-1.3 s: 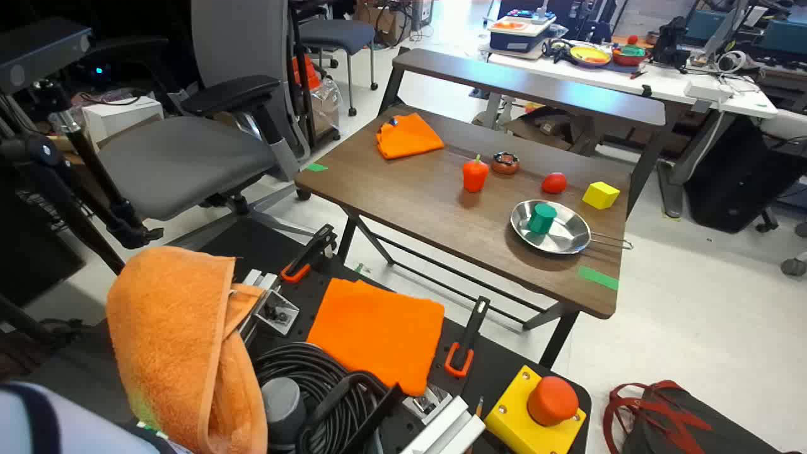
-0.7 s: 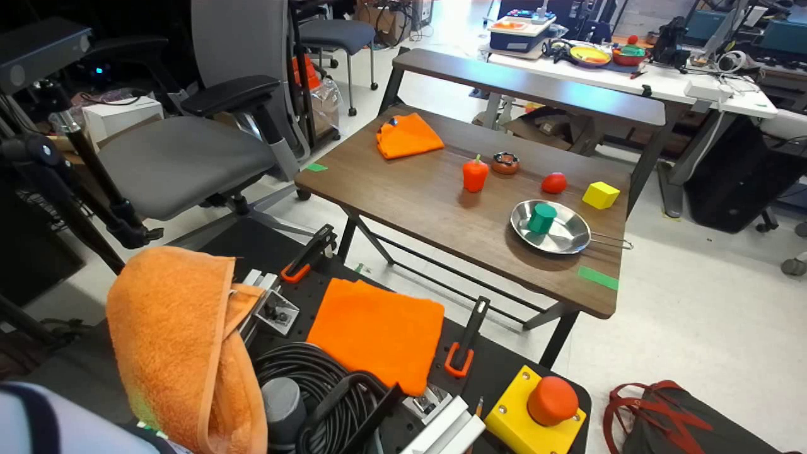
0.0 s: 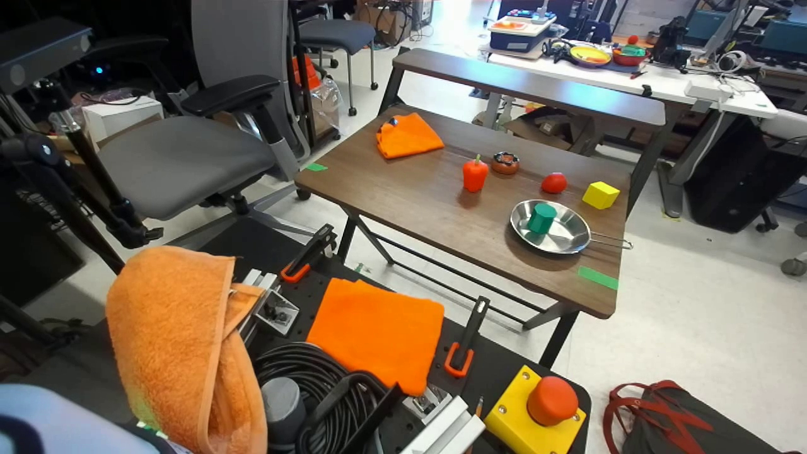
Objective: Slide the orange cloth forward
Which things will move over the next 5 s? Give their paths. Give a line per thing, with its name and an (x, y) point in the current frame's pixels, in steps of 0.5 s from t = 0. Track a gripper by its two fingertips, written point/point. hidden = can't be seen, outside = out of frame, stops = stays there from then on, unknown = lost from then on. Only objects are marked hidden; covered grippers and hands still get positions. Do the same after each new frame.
folded orange cloth: (409, 136) (409, 136) (409, 136) (409, 136) (409, 136) (409, 136) (404, 140) (397, 146) (390, 151) (371, 160) (348, 169)
gripper: outside outside (448, 50)/(440, 32) (426, 79)/(423, 63) (423, 115)/(424, 102) (411, 130)/(412, 119) (403, 143)/(406, 134) (394, 165)/(400, 160) (375, 163)/(386, 163) (361, 161)/(374, 164) (322, 158)/(334, 174)

